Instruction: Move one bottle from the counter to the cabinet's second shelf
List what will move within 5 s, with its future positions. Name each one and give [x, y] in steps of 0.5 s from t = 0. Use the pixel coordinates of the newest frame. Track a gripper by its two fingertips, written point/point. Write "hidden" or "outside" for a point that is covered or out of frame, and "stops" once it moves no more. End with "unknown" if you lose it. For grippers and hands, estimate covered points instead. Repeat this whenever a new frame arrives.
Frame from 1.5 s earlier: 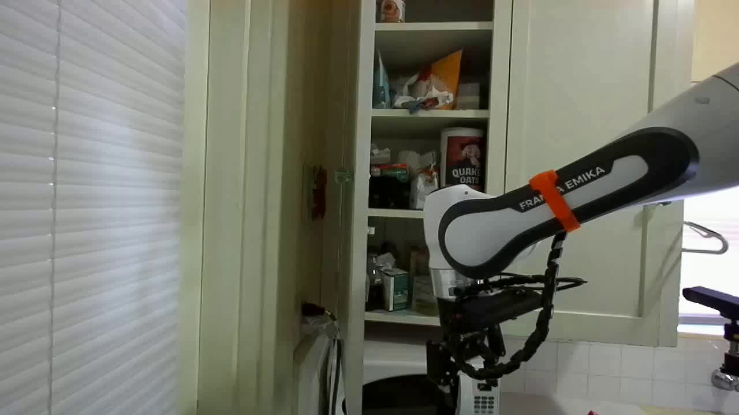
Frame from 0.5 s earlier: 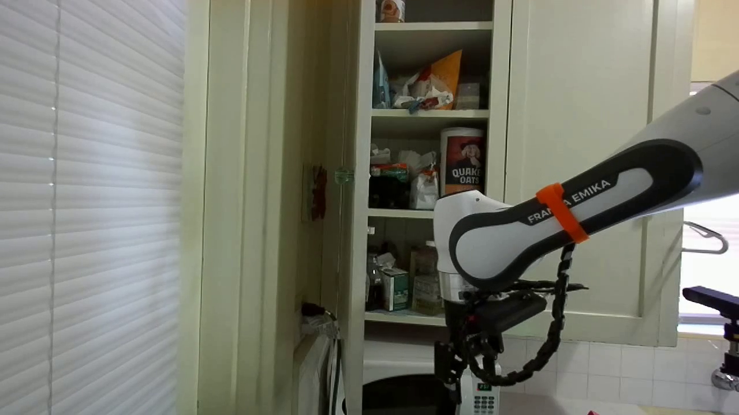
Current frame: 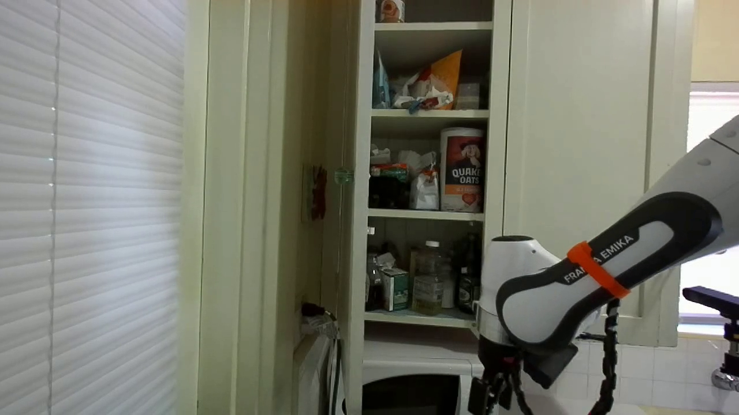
gripper: [501, 405]/outside outside outside outside outside outside outside outside outside stops

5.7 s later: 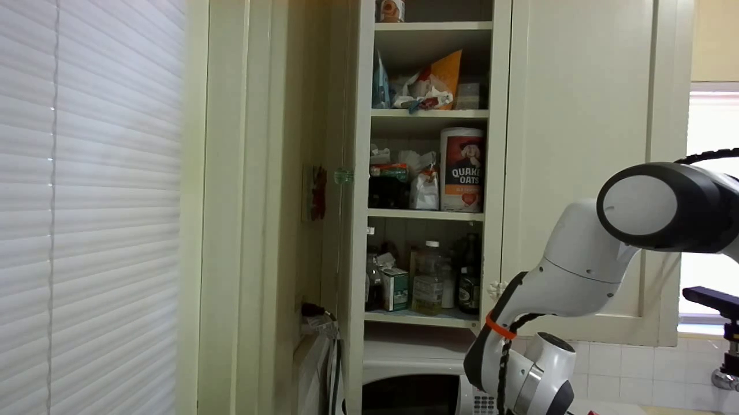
gripper: outside outside outside outside outside outside outside outside outside outside [476, 337]/[470, 345]

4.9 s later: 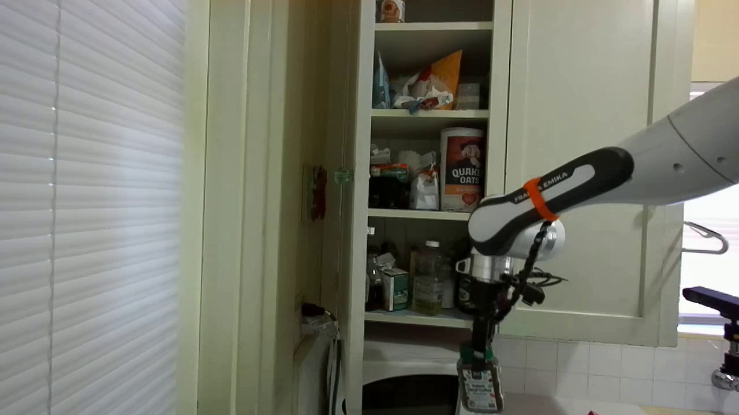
green-capped spice bottle: [480, 380] [464, 327] [453, 295] [438, 264] [422, 231] [410, 209] [405, 196] [403, 191] stops
gripper: [484, 362]/[480, 372] [462, 284]/[452, 288] [461, 282]/[450, 286] [446, 253]/[435, 256] [432, 216]/[421, 219] [420, 199]/[409, 200] [417, 186]/[406, 185] [413, 184]/[401, 184] [412, 182]/[400, 183] stops

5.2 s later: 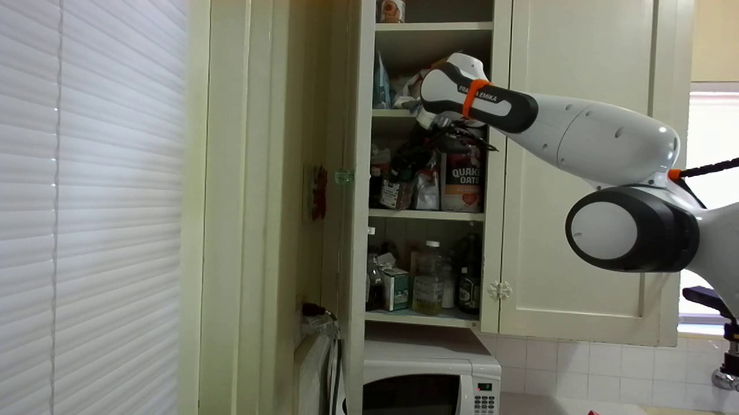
gripper: [408, 181]/[394, 183] [408, 178]/[390, 180] [409, 177]/[390, 180] [411, 160]/[391, 162] [407, 157]/[391, 159] [400, 157]/[395, 158] [401, 160]/[401, 160] [405, 164]/[405, 164] [400, 171]/[400, 171] [399, 176]/[399, 176] [389, 186]/[389, 186]

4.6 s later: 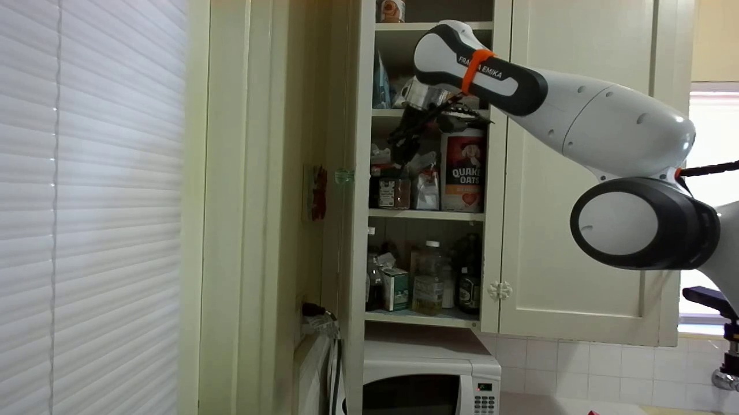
gripper: [397, 177]/[397, 177] [389, 188]/[389, 188] [393, 193]/[393, 193] [397, 193]/[397, 193] [398, 193]/[398, 193] [399, 197]/[399, 198] [399, 205]/[399, 205] [400, 205]/[400, 205] [399, 211]/[399, 211] [404, 212]/[404, 212] [432, 198]/[430, 198]

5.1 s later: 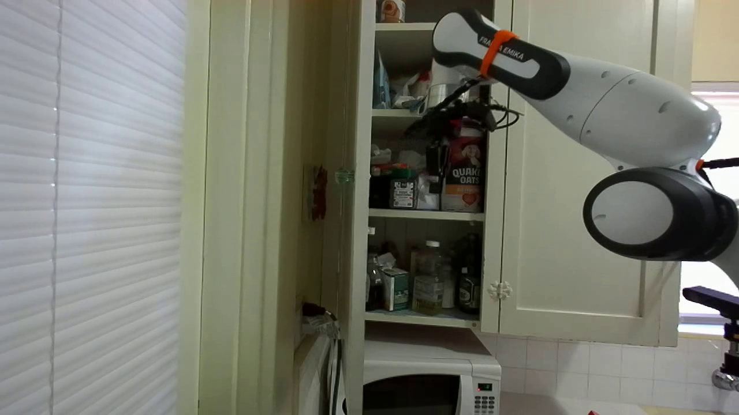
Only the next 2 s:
gripper: [438, 194]/[435, 194] [490, 170]/[477, 164] [530, 165]/[516, 156] [587, 178]/[590, 175] [569, 212]/[558, 218]

